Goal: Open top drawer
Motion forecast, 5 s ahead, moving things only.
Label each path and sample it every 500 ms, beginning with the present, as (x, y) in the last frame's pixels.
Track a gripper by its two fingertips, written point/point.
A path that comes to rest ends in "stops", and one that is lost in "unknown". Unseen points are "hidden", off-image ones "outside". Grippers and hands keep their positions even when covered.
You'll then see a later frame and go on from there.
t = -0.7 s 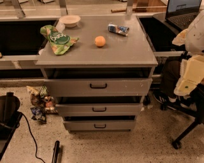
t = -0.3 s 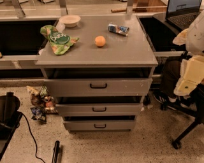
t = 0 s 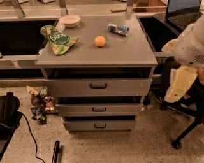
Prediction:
gray drawer with black handle: (98, 83) (98, 83) (98, 83) (98, 83) (98, 83) (98, 83) (98, 83) (98, 84) (98, 85) (98, 86) (98, 89)
robot gripper: (162, 50)/(168, 100) (141, 66)/(150, 112) (128, 77)/(136, 117) (127, 78)/(134, 117) (125, 78)/(131, 115) (122, 77)/(127, 112) (122, 75)/(126, 108) (122, 77)/(125, 105) (121, 78)/(123, 101) (119, 82)/(121, 96) (116, 89)/(118, 91)

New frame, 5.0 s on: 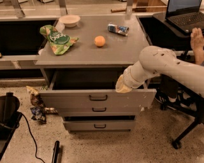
gray drawer with black handle: (98, 89) (98, 90) (98, 90) (98, 90) (98, 90) (98, 90) (98, 90) (98, 95) (98, 99) stops
black office chair: (191, 111) (191, 111) (191, 111) (191, 111) (191, 111) (191, 111) (191, 111) (191, 111) (191, 111) (194, 116) (195, 118)
robot gripper: (116, 89)/(118, 91) (116, 89)/(117, 91) (116, 89)/(118, 91) (116, 79)/(120, 102) (116, 79)/(122, 109) (115, 84)/(122, 111) (114, 90)/(119, 109) (114, 98)/(117, 109) (114, 107)/(117, 114) (113, 105)/(116, 112) (112, 104)/(117, 116)

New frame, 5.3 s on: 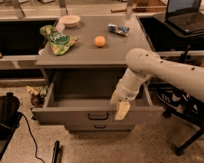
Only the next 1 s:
robot gripper: (111, 103)/(118, 119) (115, 87)/(127, 120) (120, 74)/(135, 114)

